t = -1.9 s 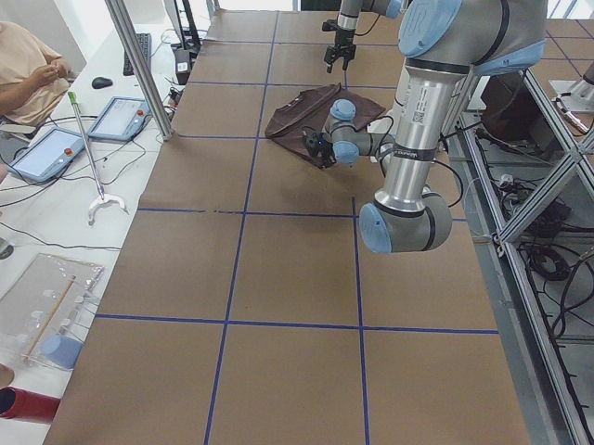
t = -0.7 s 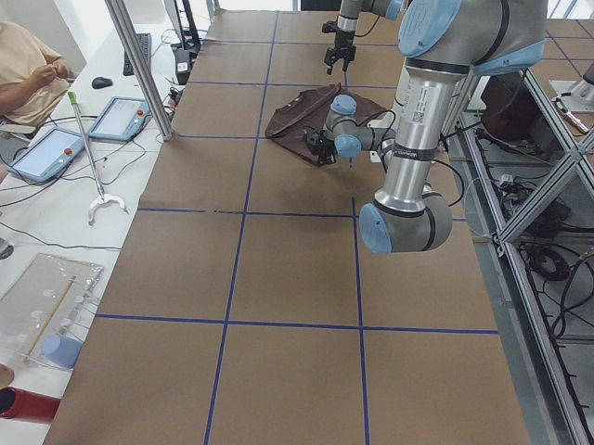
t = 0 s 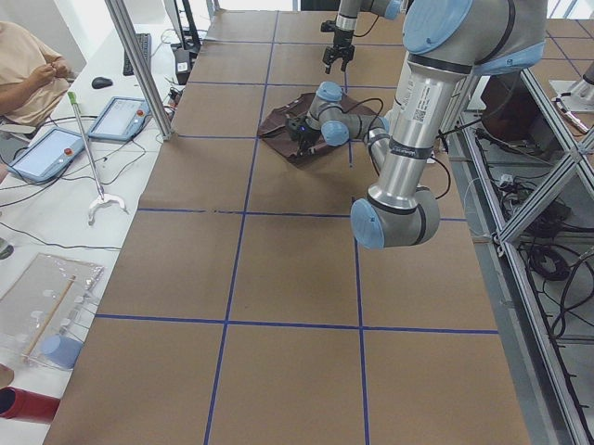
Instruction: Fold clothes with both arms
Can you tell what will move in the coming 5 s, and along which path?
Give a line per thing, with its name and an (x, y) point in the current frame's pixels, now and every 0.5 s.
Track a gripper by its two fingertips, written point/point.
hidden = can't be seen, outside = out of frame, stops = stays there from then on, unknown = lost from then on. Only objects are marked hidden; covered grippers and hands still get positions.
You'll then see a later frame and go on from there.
dark brown T-shirt: (314, 125) (295, 131) (282, 135) stops
robot's left gripper: (297, 156)/(297, 155) (242, 144)/(242, 143) (224, 142)/(222, 135) (250, 141)/(245, 125) (263, 137)/(258, 121) (264, 138)/(259, 122) (265, 138)/(260, 122) (266, 135)/(261, 118) (270, 134)/(265, 117) stops
robot's right gripper: (327, 74)/(342, 71) (323, 73)/(337, 71) (316, 76)/(331, 75) (313, 91)/(326, 88) (326, 111)/(331, 101) (335, 117)/(334, 103) (336, 119)/(333, 105) (336, 116)/(332, 102) (335, 100)/(330, 86) (322, 101)/(318, 87) (318, 106)/(324, 94)

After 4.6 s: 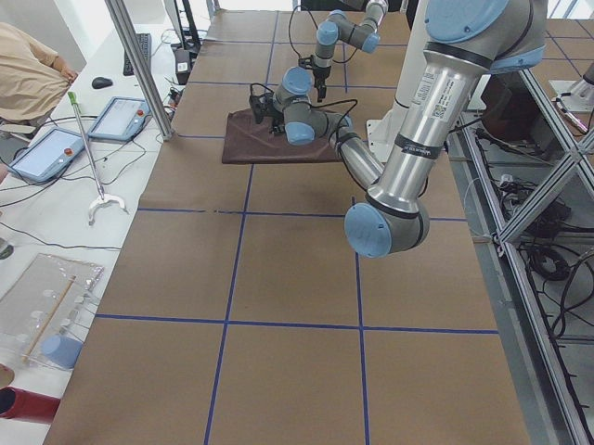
robot's left gripper: (271, 132)/(266, 115) (271, 131)/(266, 114) (271, 131)/(266, 114) (271, 130)/(266, 112) (272, 129)/(267, 112) (272, 128)/(267, 111) (272, 127)/(267, 109) (283, 129)/(277, 112) (322, 145)/(315, 131) (341, 159)/(334, 146) (343, 164)/(336, 153)
robot's right gripper: (320, 101)/(316, 88) (319, 108)/(327, 97) (324, 113)/(334, 107) (325, 114)/(335, 109) (326, 115)/(335, 110) (327, 116)/(334, 111) (331, 114)/(331, 114) stops

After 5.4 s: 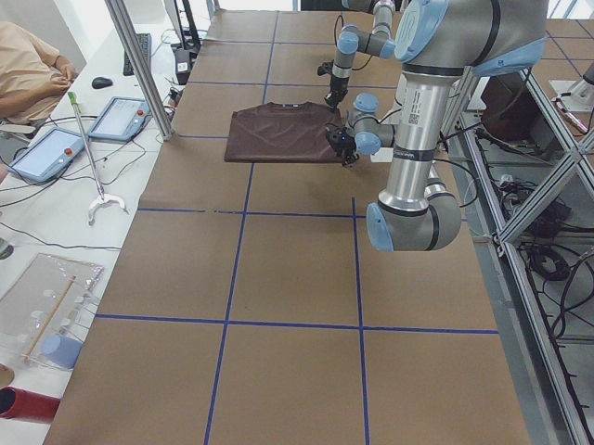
dark brown T-shirt: (283, 133) (283, 133) (285, 132) (289, 131) (289, 130) (282, 131) (275, 131) stops
robot's left gripper: (343, 164)/(338, 155) (342, 159)/(342, 158) (342, 150)/(342, 150) (345, 140)/(345, 140) (332, 128)/(332, 128) (294, 124)/(294, 124) (273, 128)/(273, 128) (240, 144)/(239, 137) (221, 149)/(219, 129) (252, 141)/(251, 126) (268, 137)/(268, 137)
robot's right gripper: (332, 111)/(333, 111) (332, 111)/(333, 110) (332, 109)/(333, 108) (337, 100)/(338, 100) (332, 93)/(333, 93) (304, 87)/(305, 87) (281, 90)/(282, 90) (246, 102)/(249, 102) (222, 91)/(236, 88) (231, 83)/(246, 81) (233, 83)/(248, 81)

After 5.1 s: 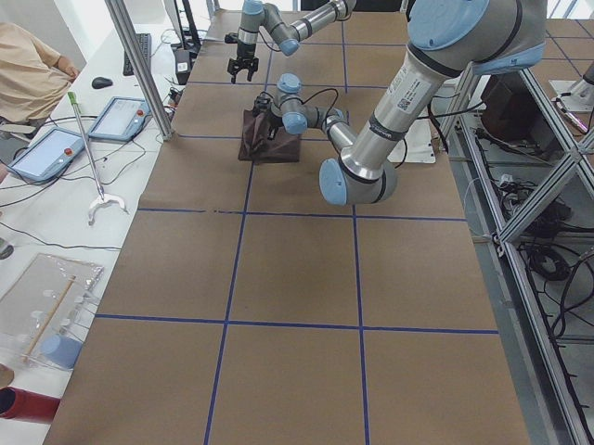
robot's left gripper: (269, 139)/(269, 139) (264, 142)/(264, 141) (226, 140)/(226, 139) (212, 129)/(213, 129) (218, 129)/(218, 129) (219, 134)/(219, 134) (218, 136)/(218, 136) (213, 153)/(213, 153) (200, 183)/(200, 183) (209, 214)/(209, 214) (205, 260)/(214, 246)
robot's right gripper: (234, 83)/(248, 81) (234, 83)/(248, 81) (237, 86)/(252, 84) (243, 92)/(258, 90) (260, 114)/(269, 112) (257, 121)/(257, 121) (238, 107)/(238, 107) (229, 74)/(229, 74) (237, 42)/(237, 42) (251, 23)/(251, 23) (270, 18)/(270, 16)

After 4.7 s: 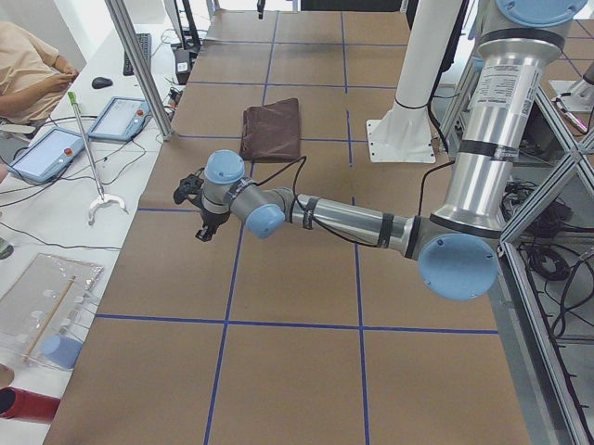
robot's left gripper: (209, 234)/(211, 233) (205, 272)/(219, 249) (222, 289)/(236, 259) (237, 291)/(250, 261) (243, 292)/(256, 261) (246, 293)/(258, 263) (251, 301)/(262, 269) (261, 307)/(270, 275) (260, 299)/(269, 266) (251, 318)/(260, 285) (249, 322)/(258, 289)
robot's right gripper: (260, 19)/(260, 19) (276, 18)/(277, 13) (284, 17)/(284, 9) (284, 15)/(283, 8) (284, 15)/(284, 8) stops

